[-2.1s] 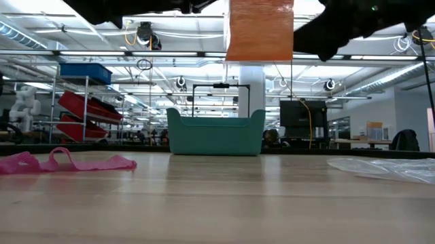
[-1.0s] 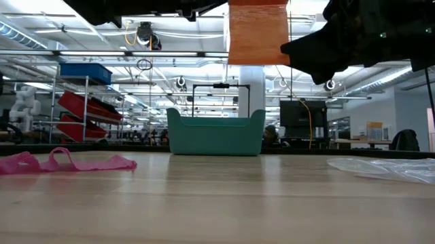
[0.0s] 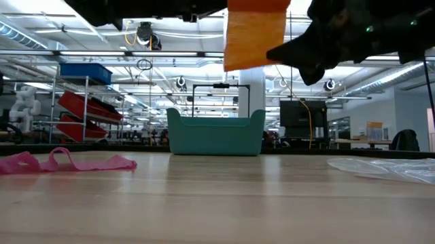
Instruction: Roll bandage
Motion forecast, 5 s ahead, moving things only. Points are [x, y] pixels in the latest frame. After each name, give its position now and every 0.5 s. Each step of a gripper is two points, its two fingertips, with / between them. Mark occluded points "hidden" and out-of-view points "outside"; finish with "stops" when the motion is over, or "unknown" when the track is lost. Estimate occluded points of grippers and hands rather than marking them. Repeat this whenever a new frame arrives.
orange bandage roll: [256, 22] [259, 12] [259, 17] [259, 22] [259, 23] [259, 23] [259, 31] [260, 88] [261, 136] [263, 146] [265, 152]
robot's left gripper: outside [237, 6]/[237, 6] [236, 17]/[236, 17] [236, 22]/[236, 22] [237, 19]/[237, 19] [237, 14]/[237, 14] [237, 14]/[237, 14] [224, 33]/[224, 33] [237, 129]/[237, 129] [239, 140]/[239, 141] [243, 148]/[244, 152]
robot's right gripper: [266, 56]/[266, 56] [279, 7]/[279, 7] outside [274, 3]/[274, 3] [273, 7]/[273, 9] [273, 0]/[271, 23] outside/[282, 8] outside/[291, 16] [288, 49]/[285, 64] [266, 104]/[269, 110] [263, 122]/[267, 126]

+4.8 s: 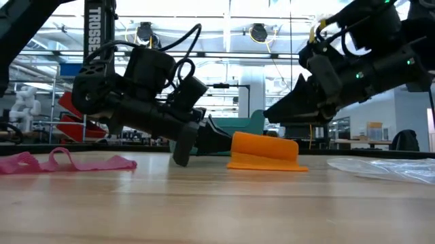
robot's left gripper: [242, 145]/[242, 147] [241, 144]/[243, 151] [240, 147]/[242, 154] [239, 144]/[241, 151] [239, 149]/[240, 151] [236, 154]/[237, 156] [236, 155]/[236, 158] [236, 153]/[237, 156] [236, 154]/[237, 157] [231, 154]/[232, 158] [226, 147]/[227, 152]
robot's right gripper: [264, 116]/[268, 121] [262, 119]/[265, 123] [261, 120]/[265, 124] [261, 120]/[265, 124] [260, 120]/[264, 124] [261, 126]/[266, 129] [257, 121]/[262, 125] [260, 134]/[260, 134] [262, 140]/[262, 140] [263, 141]/[263, 141] [264, 143]/[264, 143]

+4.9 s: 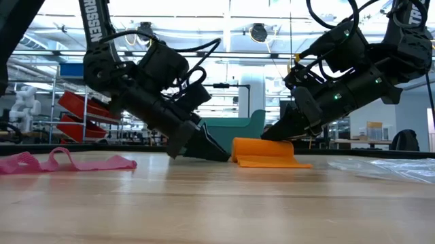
orange bandage roll: [265, 152] [266, 151] [264, 152] [264, 152] [266, 151] [268, 151] [270, 151] [272, 151] [276, 152] [281, 152] [287, 152]
robot's left gripper: [226, 156]/[226, 161] [232, 116]/[234, 118] [241, 120]/[245, 122] [243, 128]/[248, 132] [243, 128]/[248, 132] [244, 127]/[248, 131] [243, 137]/[246, 142] [245, 136]/[248, 141] [251, 132]/[253, 137] [261, 121]/[263, 126] [260, 125]/[262, 129]
robot's right gripper: [264, 143]/[264, 143] [267, 143]/[267, 143] [271, 143]/[271, 143] [261, 130]/[261, 130] [264, 140]/[264, 140] [269, 142]/[269, 142] [280, 147]/[280, 147] [270, 120]/[270, 120] [264, 135]/[264, 135] [276, 139]/[276, 139] [289, 143]/[289, 143]

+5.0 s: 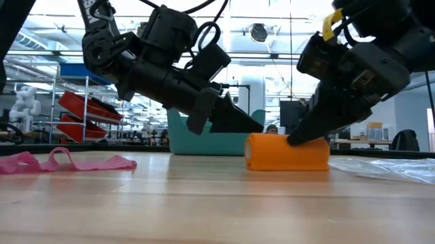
orange bandage roll: [287, 152] [275, 151] [274, 150] [278, 152] [279, 152] [279, 152] [279, 152] [279, 152] [279, 152] [279, 152] [276, 151]
clear plastic zip bag: [387, 169] [387, 169] [387, 169] [387, 169] [387, 169] [387, 169] [387, 169] [383, 169] [392, 162] [364, 128] [327, 101]
robot's left gripper: [260, 125]/[262, 129] [260, 125]/[262, 129] [260, 124]/[263, 128] [260, 124]/[263, 128] [262, 89]/[264, 89] [267, 62]/[271, 57] [266, 64]/[270, 60] [266, 64]/[270, 60] [266, 64]/[270, 60] [270, 50]/[275, 44] [277, 29]/[282, 26]
robot's right gripper: [289, 143]/[289, 143] [303, 130]/[303, 130] [279, 110]/[279, 110] [282, 130]/[282, 130] [342, 122]/[341, 123] outside outside outside outside [362, 83]/[362, 83] [318, 62]/[317, 62]

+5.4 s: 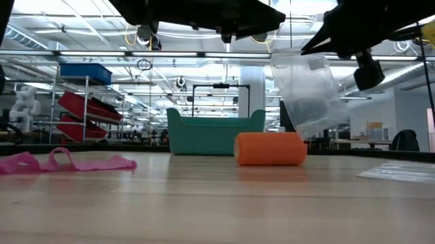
clear plastic zip bag: [309, 91] [299, 85] [299, 87] [300, 86] [304, 84] [308, 84] [286, 96] [276, 88] [273, 92] [276, 94] [272, 96]
robot's left gripper: [279, 23]/[284, 16] [277, 26]/[282, 20] [277, 38]/[284, 32] [276, 51]/[283, 47] [279, 53]/[282, 51] [270, 62]/[270, 62] [262, 60]/[262, 60] [255, 60]/[255, 60] [252, 64]/[252, 64] [254, 69]/[254, 69] [255, 68]/[255, 68]
robot's right gripper: [303, 50]/[303, 50] [298, 43]/[298, 43] [295, 45]/[295, 45] [294, 45]/[294, 45] [294, 45]/[294, 45] [293, 43]/[293, 43] [287, 71]/[287, 71] [294, 37]/[300, 43] [303, 59]/[315, 68] [273, 59]/[284, 70] [272, 68]/[281, 75]

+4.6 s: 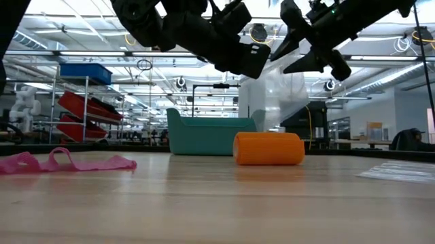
clear plastic zip bag: [276, 94] [271, 97] [264, 94] [278, 90] [290, 100] [286, 110] [269, 102] [283, 105] [295, 112] [291, 111] [282, 115]
robot's left gripper: [255, 68]/[255, 68] [256, 66]/[256, 66] [260, 67]/[260, 67] [260, 60]/[266, 62] [273, 51]/[279, 54] [288, 31]/[294, 33] [280, 54]/[285, 57] [277, 60]/[281, 64] [276, 68]/[277, 68] [273, 70]/[273, 70] [264, 81]/[264, 81]
robot's right gripper: [272, 60]/[283, 71] [272, 73]/[280, 80] [268, 80]/[268, 80] [279, 79]/[279, 79] [297, 103]/[297, 103] [298, 100]/[298, 100] [282, 76]/[282, 76] [297, 87]/[297, 87] [289, 78]/[288, 77] [312, 92]/[310, 91] [313, 108]/[313, 108]

